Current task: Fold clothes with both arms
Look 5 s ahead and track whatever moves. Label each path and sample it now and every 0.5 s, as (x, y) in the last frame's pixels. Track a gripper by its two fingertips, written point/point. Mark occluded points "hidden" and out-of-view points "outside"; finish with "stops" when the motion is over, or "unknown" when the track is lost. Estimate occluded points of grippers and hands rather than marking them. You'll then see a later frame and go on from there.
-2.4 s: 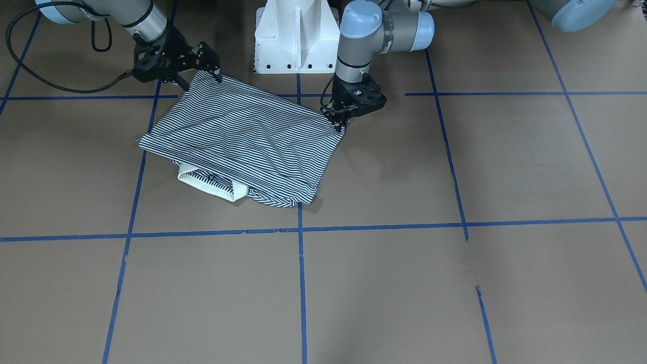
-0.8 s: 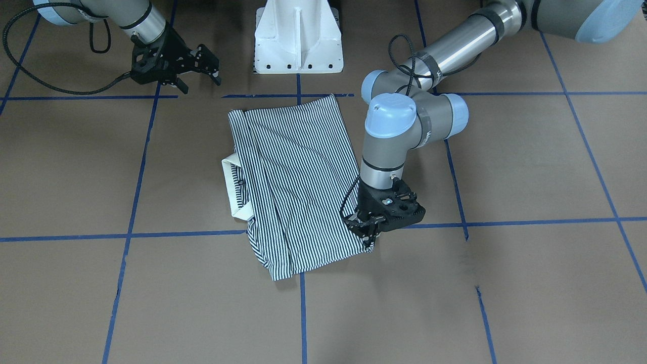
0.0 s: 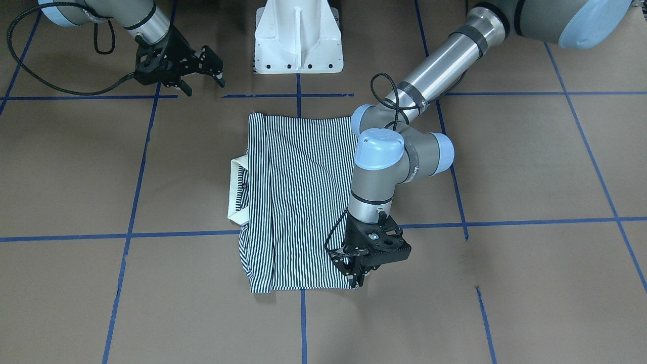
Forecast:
robot's left gripper: (357, 284)/(352, 285) (376, 281)/(342, 285) (414, 231)/(375, 233) (430, 197)/(390, 199) stops
robot's right gripper: (224, 87)/(193, 95) (223, 95)/(192, 102) (249, 105)/(215, 111) (269, 110)/(237, 118) (265, 114)/(246, 120) (263, 118)/(248, 124) (267, 119)/(256, 123) (266, 120)/(257, 123) (266, 120)/(260, 122) (261, 124)/(261, 124) (256, 130)/(256, 130)

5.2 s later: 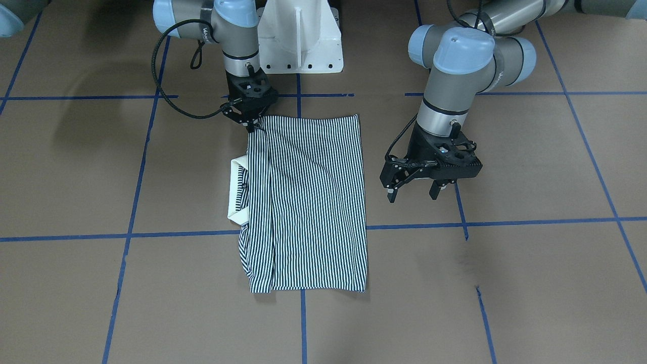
robot's left gripper: (430, 198)/(392, 201) (431, 199)/(392, 201) (431, 202)/(393, 204) (431, 202)/(392, 204) (430, 202)/(392, 204) (431, 202)/(392, 204) (431, 202)/(392, 204) (430, 202)/(392, 204) (427, 202)/(389, 203) (431, 201)/(392, 202) (456, 205)/(415, 205)
robot's right gripper: (251, 132)/(251, 132) (239, 130)/(239, 130) (218, 125)/(218, 125) (228, 122)/(214, 124) (256, 145)/(221, 151) (261, 159)/(227, 166) (254, 159)/(221, 166) (245, 161)/(211, 168) (209, 167)/(173, 175) (227, 184)/(189, 193) (268, 211)/(231, 221)

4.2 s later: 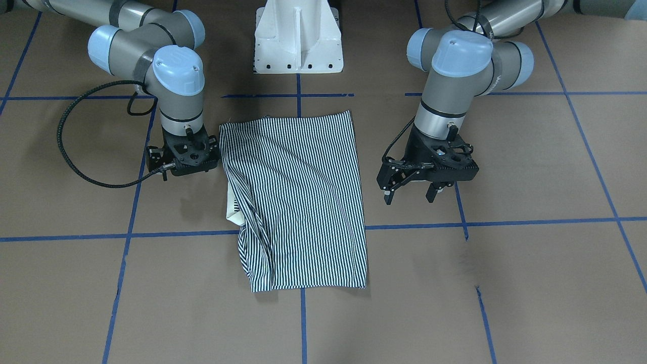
striped shirt with white collar: (298, 198) (298, 198) (298, 198) (298, 198) (298, 198) (298, 198) (289, 202) (279, 206) (270, 211) stops
robot's left gripper: (427, 201)/(388, 203) (442, 203)/(402, 203) (460, 206)/(419, 205) (461, 206)/(420, 206) (460, 206)/(420, 206) (458, 205)/(418, 205) (457, 205)/(416, 204) (456, 205)/(416, 204) (449, 200)/(410, 200) (380, 153)/(349, 158) (346, 126)/(319, 136)
robot's right gripper: (206, 171)/(168, 179) (251, 198)/(214, 208) (269, 215)/(233, 225) (261, 220)/(226, 230) (260, 220)/(225, 230) (257, 221)/(221, 231) (214, 233)/(176, 245) (188, 239)/(146, 254) (209, 238)/(167, 252) (227, 217)/(186, 227) (219, 194)/(178, 201)

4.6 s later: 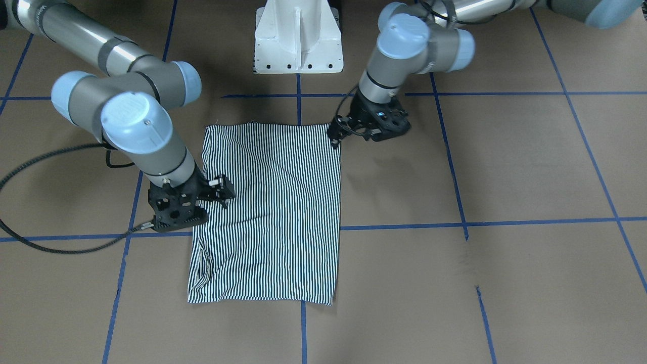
robot's left gripper: (363, 139)/(334, 146) (344, 126)/(318, 136) (341, 123)/(316, 134) (338, 125)/(314, 135) (336, 127)/(315, 137) (328, 135)/(325, 136) (329, 131)/(328, 132) (335, 126)/(334, 126) stops
robot's right gripper: (224, 206)/(184, 215) (218, 194)/(178, 200) (218, 193)/(177, 200) (218, 193)/(177, 200) (218, 193)/(177, 200) (214, 191)/(174, 198) (217, 185)/(177, 189) (245, 146)/(211, 141) (268, 127)/(243, 113) (263, 139)/(245, 120) (259, 143)/(242, 123)

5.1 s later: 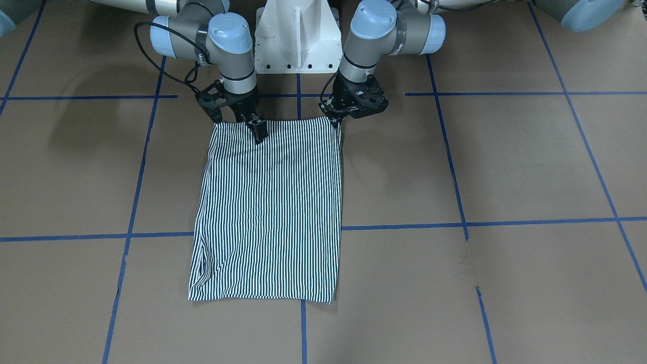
striped shirt with white collar: (269, 209) (269, 209) (269, 209) (270, 209) (273, 205) (286, 181) (292, 174) (294, 180) (296, 188) (297, 200) (296, 207)
robot's left gripper: (335, 126)/(334, 126) (335, 126)/(334, 126) (335, 126)/(334, 126) (335, 126)/(334, 126) (335, 123)/(335, 123) (338, 94)/(338, 94) (343, 74)/(342, 74) (341, 101)/(340, 101) (346, 139)/(345, 139) (358, 182)/(355, 184) (403, 229)/(378, 243)
robot's right gripper: (259, 143)/(242, 123) (258, 141)/(243, 124) (258, 139)/(246, 126) (254, 135)/(252, 133) (257, 133)/(256, 132) (266, 109)/(265, 108) (269, 98)/(268, 97) (267, 121)/(266, 120) (275, 156)/(273, 155) (274, 198)/(273, 197) (265, 266)/(248, 256)

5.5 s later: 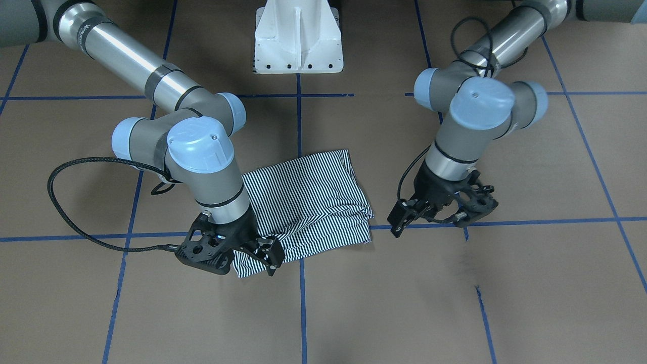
robot's left gripper: (424, 222)/(394, 235) (466, 206)/(432, 216) (481, 201)/(446, 211) (484, 201)/(449, 212) (483, 201)/(448, 211) (517, 203)/(478, 210) outside/(608, 201) outside outside outside outside
robot's right gripper: (271, 274)/(233, 263) (282, 244)/(241, 246) (273, 234)/(236, 242) (255, 252)/(217, 261) (228, 281)/(185, 292) (147, 288)/(95, 302) outside outside outside outside outside

